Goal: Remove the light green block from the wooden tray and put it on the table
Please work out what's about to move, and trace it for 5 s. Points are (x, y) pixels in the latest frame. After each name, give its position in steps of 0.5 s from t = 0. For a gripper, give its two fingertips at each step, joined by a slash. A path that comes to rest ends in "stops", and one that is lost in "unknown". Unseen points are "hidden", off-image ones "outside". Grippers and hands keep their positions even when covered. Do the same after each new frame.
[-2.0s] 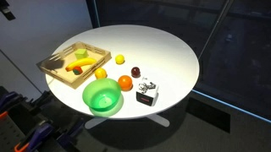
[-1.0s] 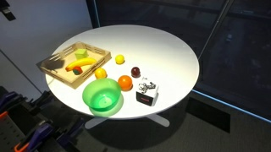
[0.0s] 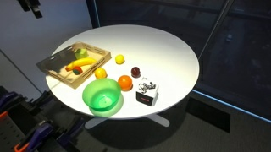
gripper: (39, 18)/(28, 12) (59, 23)/(46, 20) (69, 25)/(54, 24) (69, 26)/(54, 25) (70, 29)/(55, 27) (76, 39)/(62, 37) (80, 43)/(66, 42) (84, 45)/(71, 44) (87, 49)/(74, 48) (88, 51)/(75, 50) (86, 53)/(78, 52)

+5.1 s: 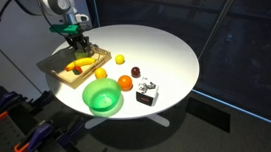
light green block: (81, 54) (79, 52) (80, 48) (85, 48) (95, 49) (104, 48) (112, 49) (120, 50) (126, 54) (130, 57) (131, 61)
gripper: (86, 53)/(78, 52) (84, 49)/(77, 49) (83, 44)/(77, 43) (88, 47)/(83, 44) (98, 49)/(93, 45) (109, 47)/(104, 43) (115, 47)/(112, 43) (124, 50)/(120, 46) (130, 54)/(127, 49) (132, 57)/(129, 53) (132, 61)/(129, 56)

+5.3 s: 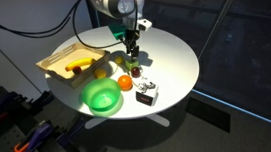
gripper: (133, 61)/(129, 54) (132, 60)/(127, 52) (128, 53)/(122, 46) (123, 44)/(117, 37) (118, 35)/(111, 29) (110, 26)/(103, 21) (101, 20)/(93, 16) (89, 14)/(81, 11) (77, 11)/(67, 8) (69, 5)/(59, 3) outside

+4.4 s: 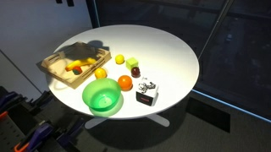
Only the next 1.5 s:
gripper: (71, 6)/(60, 4) outside outside outside

